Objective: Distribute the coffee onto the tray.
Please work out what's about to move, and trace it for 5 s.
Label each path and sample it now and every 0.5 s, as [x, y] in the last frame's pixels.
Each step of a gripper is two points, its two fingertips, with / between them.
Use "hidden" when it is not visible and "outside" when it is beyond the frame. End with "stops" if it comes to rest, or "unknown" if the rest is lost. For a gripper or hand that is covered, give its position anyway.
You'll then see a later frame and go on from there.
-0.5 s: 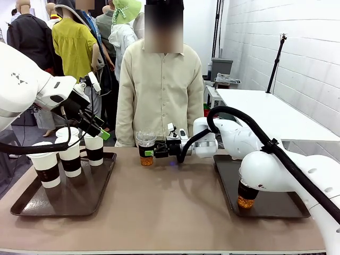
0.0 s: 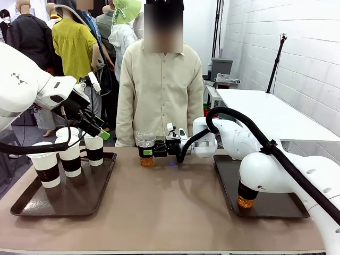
clear plastic cup of iced coffee: [146, 148] [147, 147] [148, 146] [157, 134] [180, 131] [199, 133] [205, 136] [216, 138] [226, 142] [231, 149] [234, 155]
robot's right gripper: [143, 147]/[144, 152] [144, 146]/[145, 151] [146, 144]/[146, 148] [153, 133]/[153, 137] [177, 127]/[179, 131] [199, 134]/[201, 138] [202, 137]/[203, 141] [208, 139]/[209, 143] [223, 142]/[224, 146] [227, 151]/[229, 155] [230, 156]/[232, 161]

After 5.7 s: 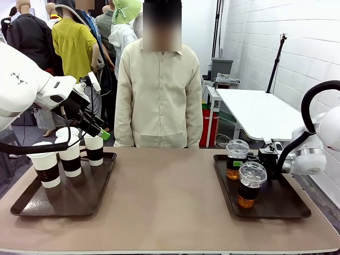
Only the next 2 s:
robot's right gripper: [232, 158]/[233, 163] [234, 158]/[237, 165] [240, 159]/[242, 165] [249, 162]/[250, 168] [248, 162]/[250, 168]

